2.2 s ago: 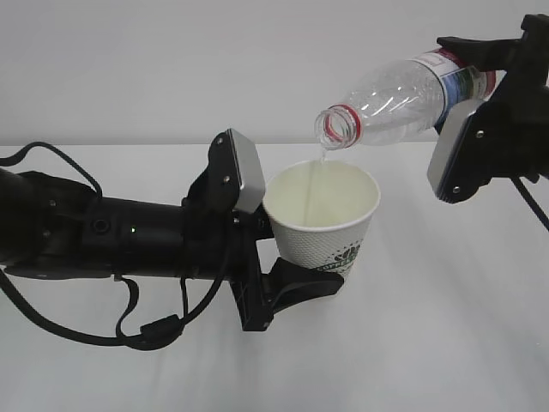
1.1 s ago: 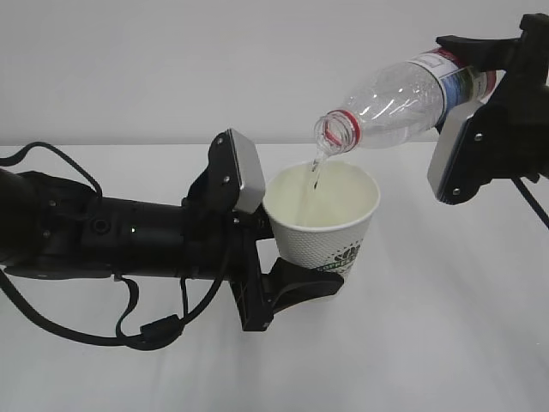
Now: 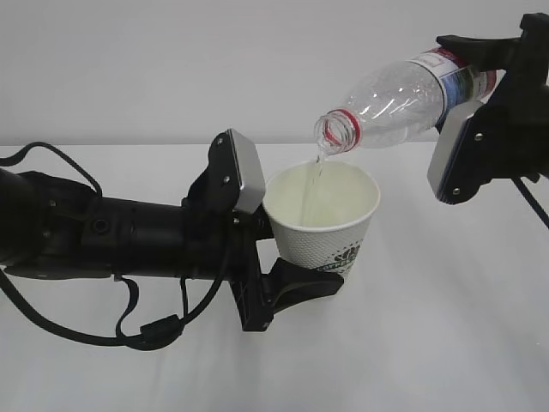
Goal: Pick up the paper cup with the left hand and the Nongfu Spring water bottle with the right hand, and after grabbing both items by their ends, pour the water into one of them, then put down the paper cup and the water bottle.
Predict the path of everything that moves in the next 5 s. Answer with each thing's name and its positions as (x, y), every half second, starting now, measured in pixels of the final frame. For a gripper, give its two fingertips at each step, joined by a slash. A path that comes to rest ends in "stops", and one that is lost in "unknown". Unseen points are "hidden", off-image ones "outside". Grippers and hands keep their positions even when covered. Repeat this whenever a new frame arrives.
white paper cup: (322, 225) (322, 229) (323, 232) (324, 236) (325, 240) stops
robot's left gripper: (316, 234)/(333, 279) (317, 239)/(333, 285) (317, 243)/(333, 289) (318, 243)/(334, 289) (320, 251)/(333, 297) stops

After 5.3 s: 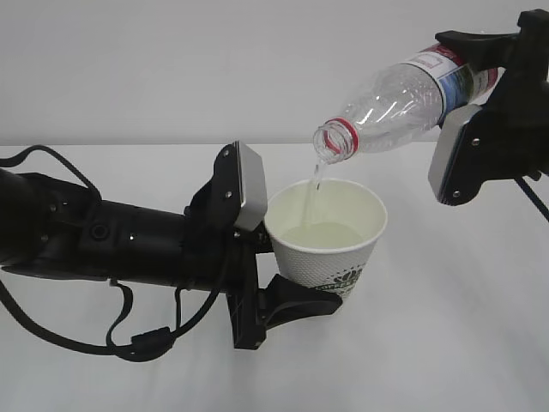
clear water bottle with red label: (409, 100) (409, 100) (409, 100) (409, 100) (409, 99) (410, 93) (422, 77) (438, 57) (471, 32) (491, 22) (504, 27)
robot's right gripper: (426, 98)/(438, 47) (426, 98)/(438, 47) (426, 98)/(439, 46) (426, 98)/(439, 46) (426, 98)/(439, 46) (425, 99)/(441, 46) (422, 99)/(443, 46) (434, 91)/(467, 40) (445, 82)/(489, 41) (443, 77)/(491, 46) (450, 74)/(499, 55)

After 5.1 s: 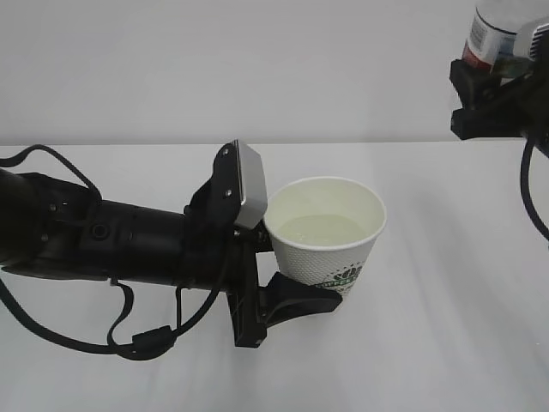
white paper cup: (324, 242) (324, 242) (323, 236) (322, 231) (322, 226) stops
clear water bottle with red label: (506, 27) (503, 59) (495, 68) (487, 77) (477, 84) (461, 98) (448, 125) (444, 141) (444, 145) (449, 147) (449, 150)
robot's left gripper: (319, 250)/(332, 296) (319, 250)/(332, 296) (319, 245)/(333, 289) (318, 241)/(333, 284) (318, 238)/(334, 280) stops
robot's right gripper: (453, 77)/(502, 59) (455, 108)/(502, 96) (451, 123)/(497, 112) (441, 141)/(484, 132) (428, 135)/(469, 129) (414, 144)/(453, 138) (408, 169)/(445, 163) (407, 181)/(443, 175) (406, 181)/(443, 175) (407, 186)/(449, 180) (406, 178)/(450, 171)

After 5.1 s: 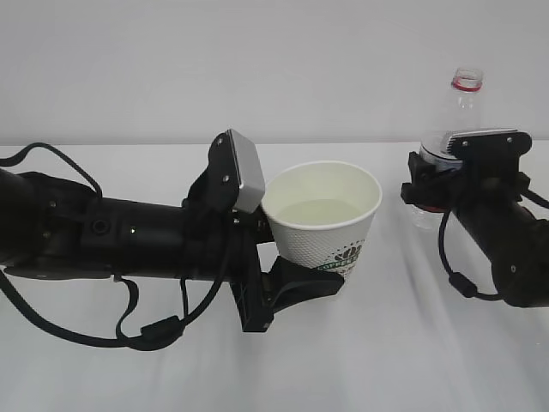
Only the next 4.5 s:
white paper cup: (322, 225) (322, 225) (322, 225) (322, 225) (321, 225) (321, 225) (320, 222) (316, 214) (313, 206) (311, 201)
clear water bottle with red label: (449, 150) (456, 161) (460, 167) stops
robot's left gripper: (318, 237)/(334, 279) (318, 237)/(334, 278) (318, 237)/(334, 278) (318, 237)/(334, 278) (318, 237)/(334, 278) (317, 237)/(334, 279) (317, 237)/(333, 279) (316, 238)/(332, 279) (313, 226)/(332, 264) (307, 209)/(329, 243)
robot's right gripper: (408, 164)/(453, 157) (424, 153)/(471, 146) (428, 160)/(477, 152) (426, 150)/(477, 142) (435, 112)/(488, 104) (459, 109)/(517, 100) (487, 135)/(547, 126) (496, 191)/outside (497, 192)/outside (504, 191)/outside

